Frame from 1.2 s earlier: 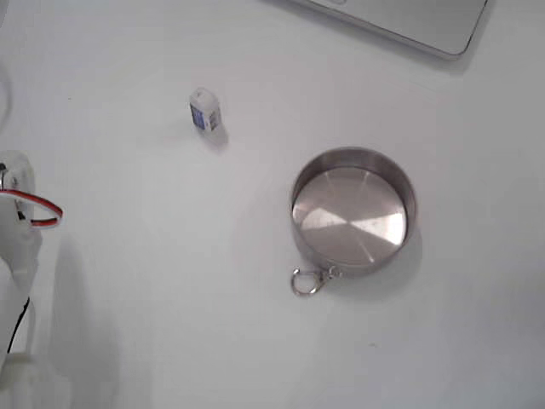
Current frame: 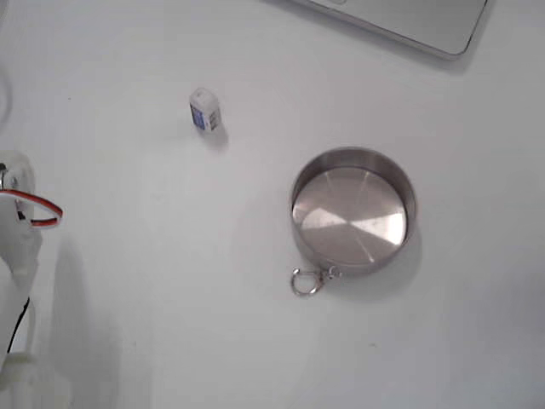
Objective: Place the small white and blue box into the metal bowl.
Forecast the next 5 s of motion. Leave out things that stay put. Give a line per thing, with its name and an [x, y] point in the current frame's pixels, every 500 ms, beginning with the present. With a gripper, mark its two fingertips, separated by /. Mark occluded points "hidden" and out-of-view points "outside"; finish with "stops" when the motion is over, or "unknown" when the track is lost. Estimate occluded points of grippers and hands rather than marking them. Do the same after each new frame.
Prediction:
white robot gripper: outside outside outside outside [60, 55]/[66, 57] [104, 36]/[110, 37] [153, 64]/[160, 66] [170, 95]/[189, 100] [177, 101]/[216, 110] [184, 102]/[235, 113] [189, 94]/[240, 105]

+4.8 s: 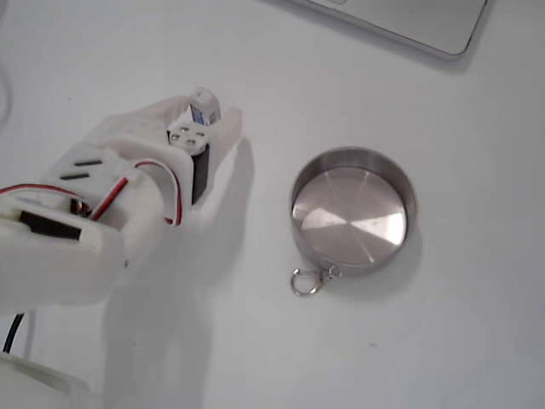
small white and blue box: [205, 110] [205, 110] [205, 110] [199, 108] [229, 114] [298, 161] [309, 184] [342, 230] [350, 240] stops
white robot gripper: [187, 98]/[238, 109] [192, 87]/[244, 99] [197, 84]/[241, 93] [201, 82]/[218, 88] [237, 88]/[255, 95] [316, 130]/[333, 144] [327, 154]/[344, 168] [323, 154]/[346, 169] [203, 112]/[215, 117] [78, 39]/[85, 38] [41, 76]/[48, 75]

